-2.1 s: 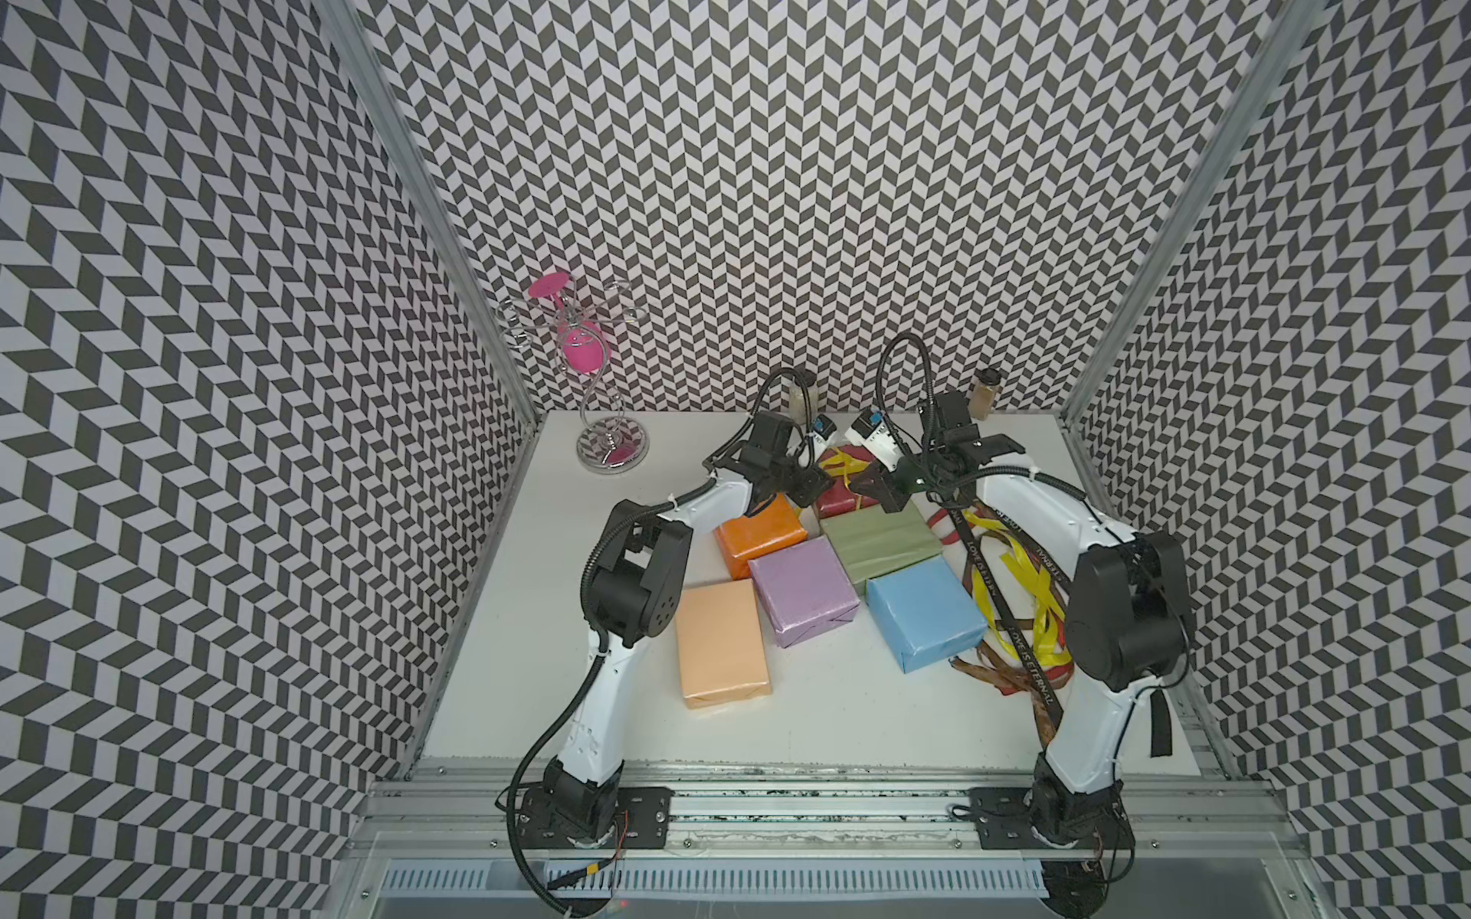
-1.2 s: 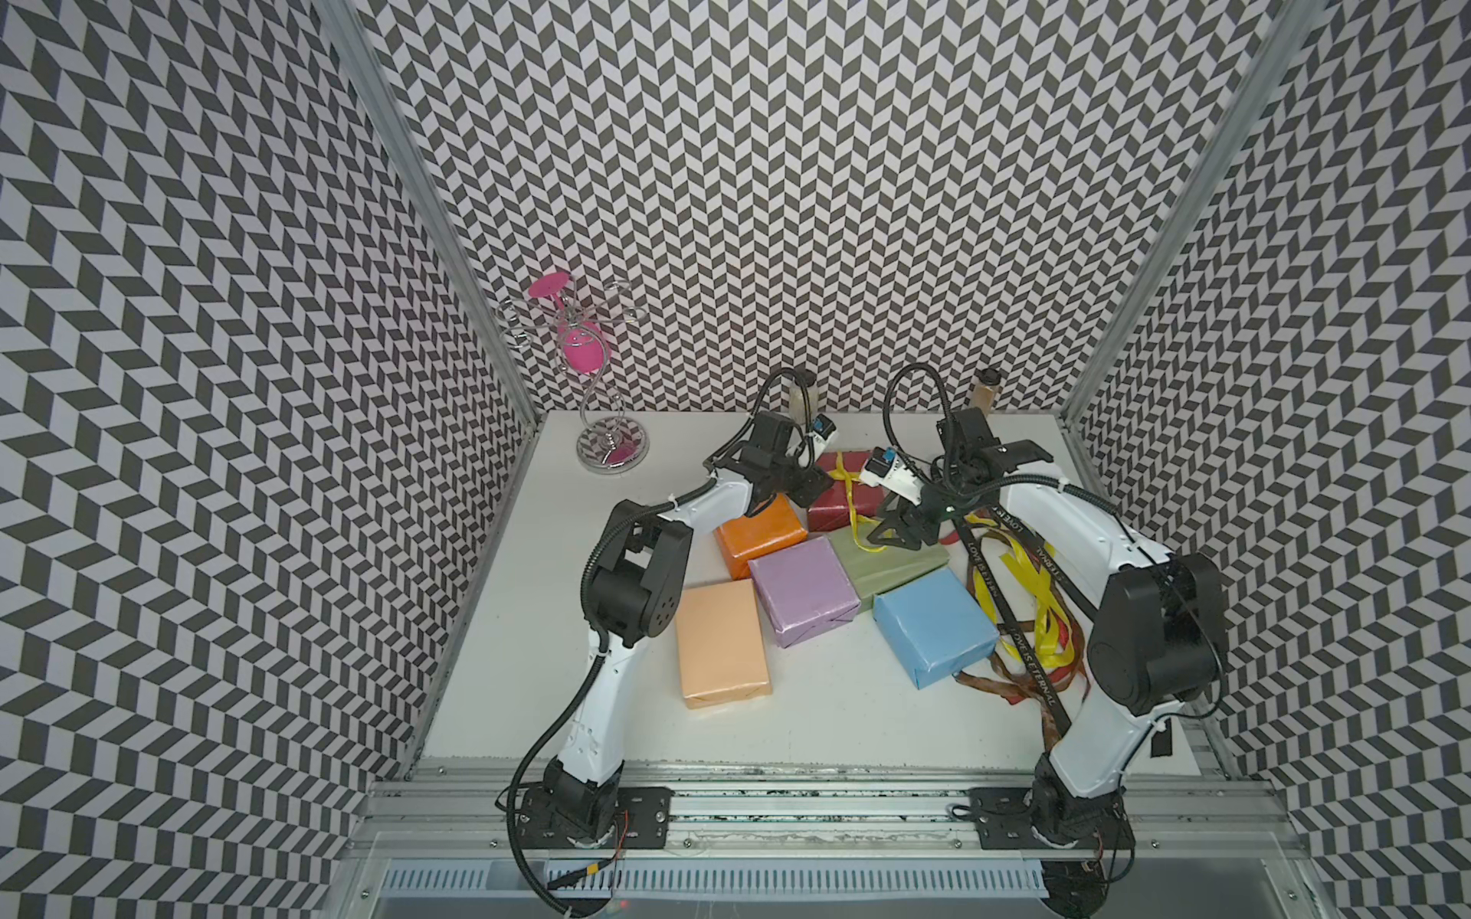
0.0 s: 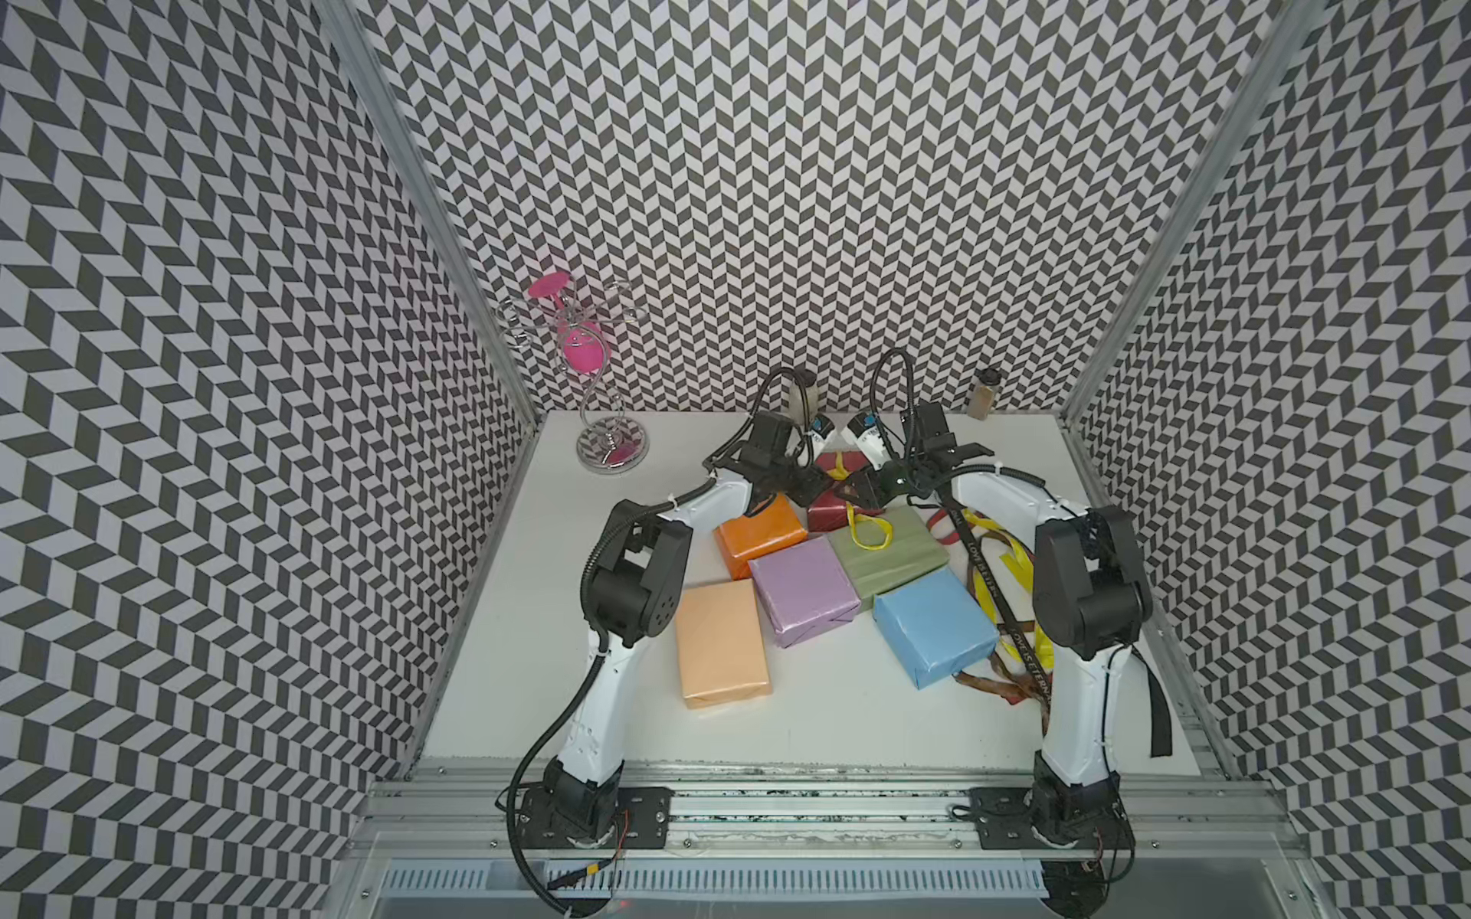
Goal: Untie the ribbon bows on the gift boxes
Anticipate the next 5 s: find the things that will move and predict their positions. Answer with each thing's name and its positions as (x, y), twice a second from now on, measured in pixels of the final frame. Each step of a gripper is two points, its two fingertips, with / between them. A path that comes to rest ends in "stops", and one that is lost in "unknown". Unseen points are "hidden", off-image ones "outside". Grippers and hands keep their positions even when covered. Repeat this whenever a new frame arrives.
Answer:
yellow ribbon: (860, 505) (861, 504) (863, 492) (869, 482) (875, 482) (878, 482) (886, 492) stops
robot's left gripper: (816, 469)/(831, 481) (815, 468)/(830, 480) (815, 469)/(830, 481) (814, 469)/(830, 481) (814, 468)/(829, 480) (813, 468)/(828, 481) (811, 467)/(825, 480) (802, 467)/(818, 481) (791, 485)/(808, 498) (799, 482)/(819, 496) (812, 483)/(834, 499)
robot's right gripper: (836, 491)/(849, 483) (844, 492)/(858, 484) (853, 486)/(855, 486) (883, 449)/(885, 448) (910, 434)/(912, 433) (893, 458)/(924, 440) (864, 480)/(882, 457) (847, 490)/(858, 464) (843, 478)/(851, 461) (848, 474)/(848, 472) (851, 458)/(852, 457)

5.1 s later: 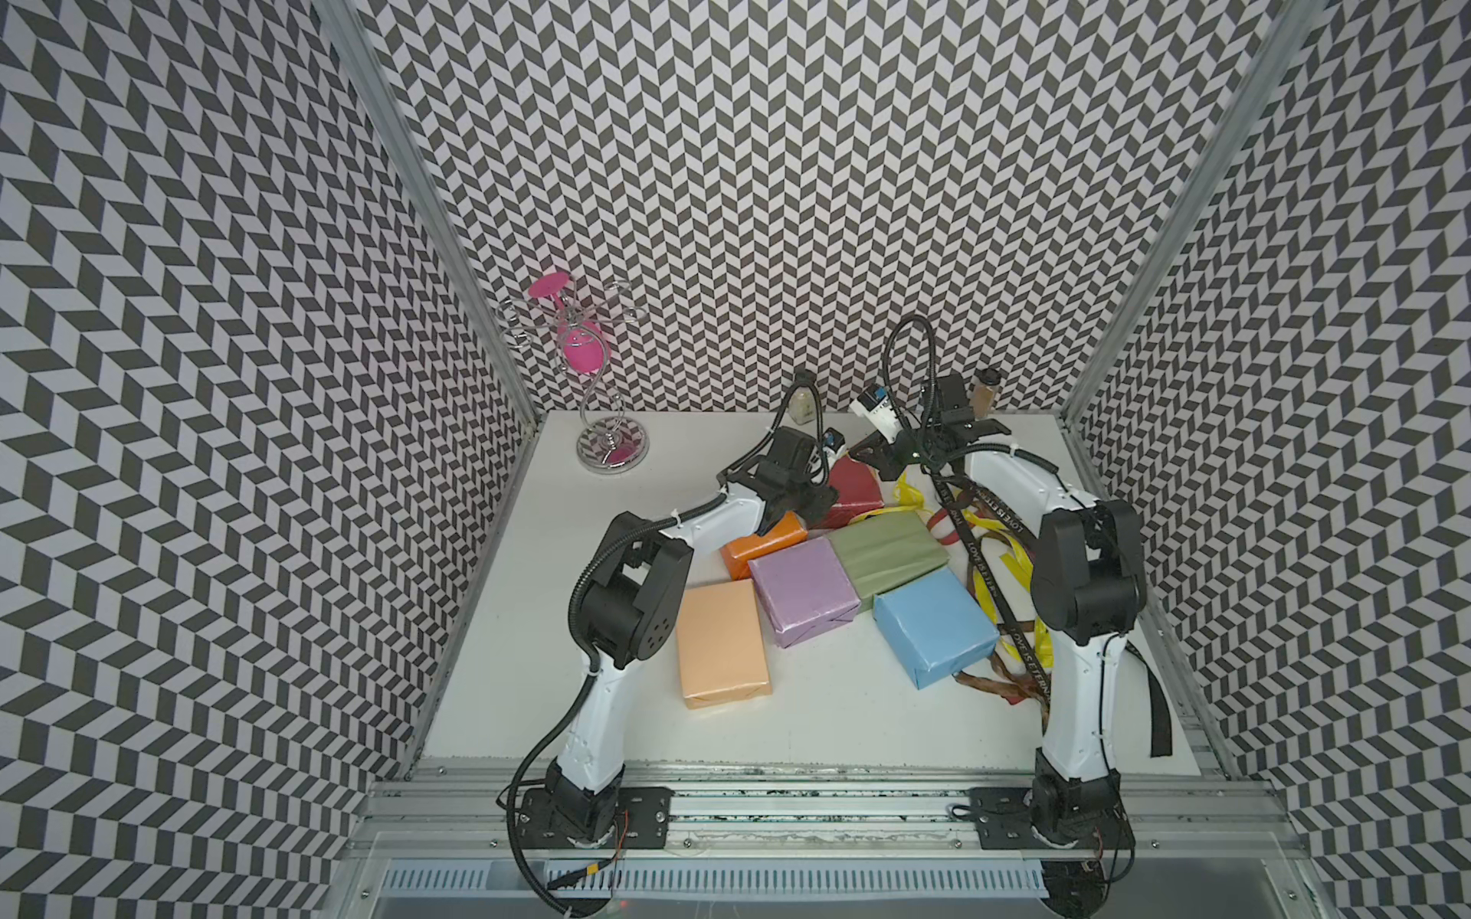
yellow ribbon: (892, 489) (899, 434) (918, 378) (994, 315) (1099, 327) (1166, 413) (1146, 481) (1158, 520) (1100, 549) (1040, 575) (1028, 584)
robot's left gripper: (811, 480)/(834, 496) (809, 476)/(832, 492) (810, 474)/(833, 490) (809, 474)/(832, 489) (806, 473)/(830, 488) (796, 469)/(819, 483) (773, 422)/(809, 444) (706, 400)/(747, 422) (638, 426)/(685, 444) (601, 489)/(653, 503) (592, 516)/(647, 527)
robot's right gripper: (852, 452)/(853, 451) (879, 399)/(880, 399) (950, 293)/(952, 292) (1071, 193)/(1075, 190) (1247, 151)/(1253, 149) (1393, 167)/(1401, 166) (1376, 218)/(1383, 217) outside (1226, 341)/(1230, 341) (995, 462)/(997, 462) (953, 492)/(991, 480)

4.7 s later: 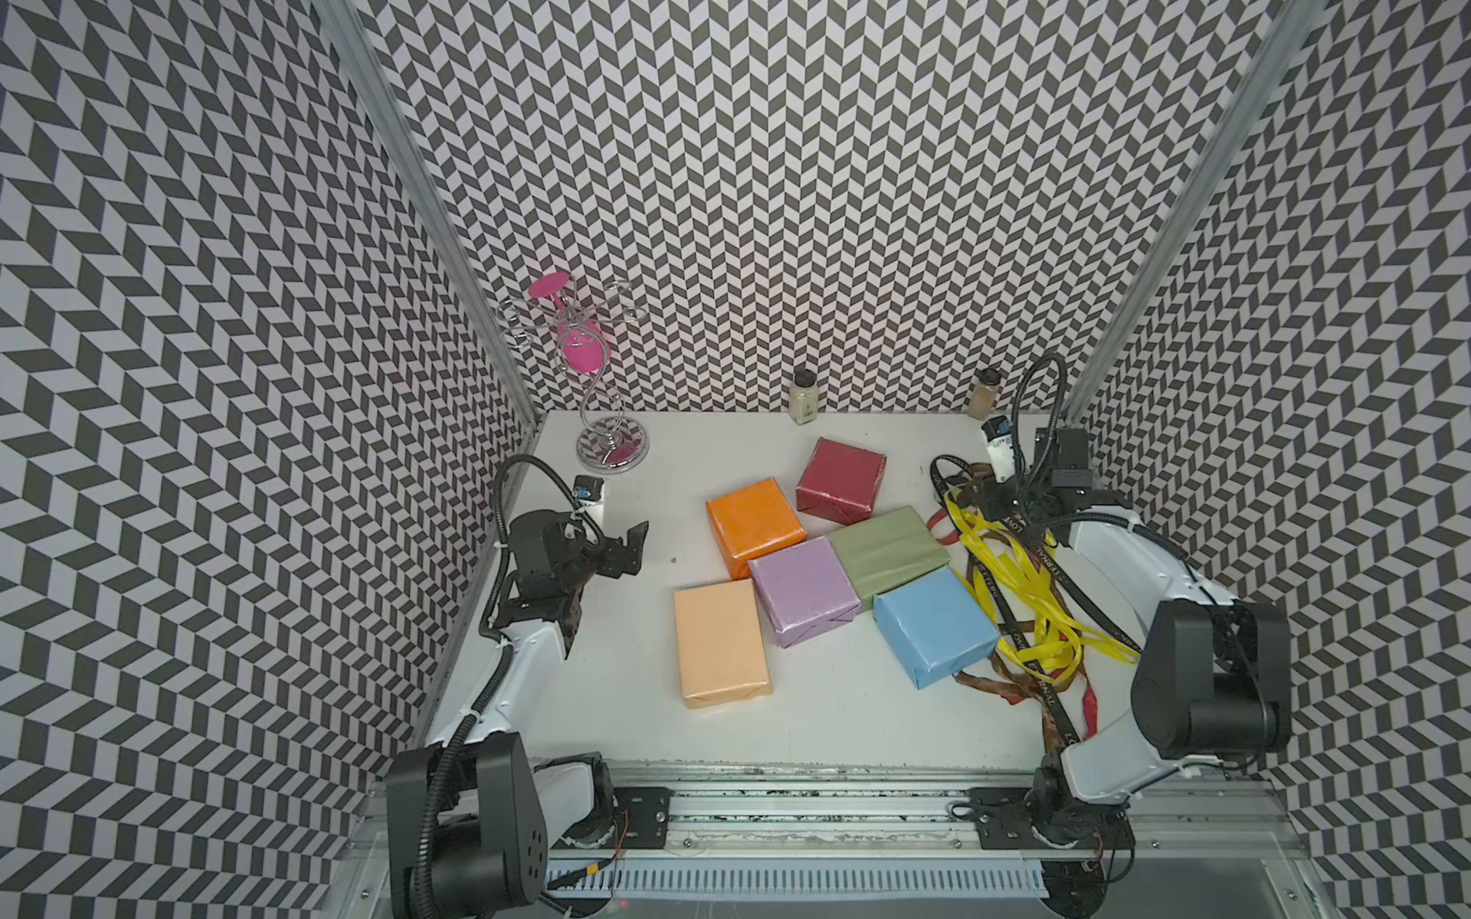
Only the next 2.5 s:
robot's right gripper: (969, 486)/(987, 480) (943, 506)/(990, 489) (930, 548)/(976, 527) (948, 534)/(999, 516) stops

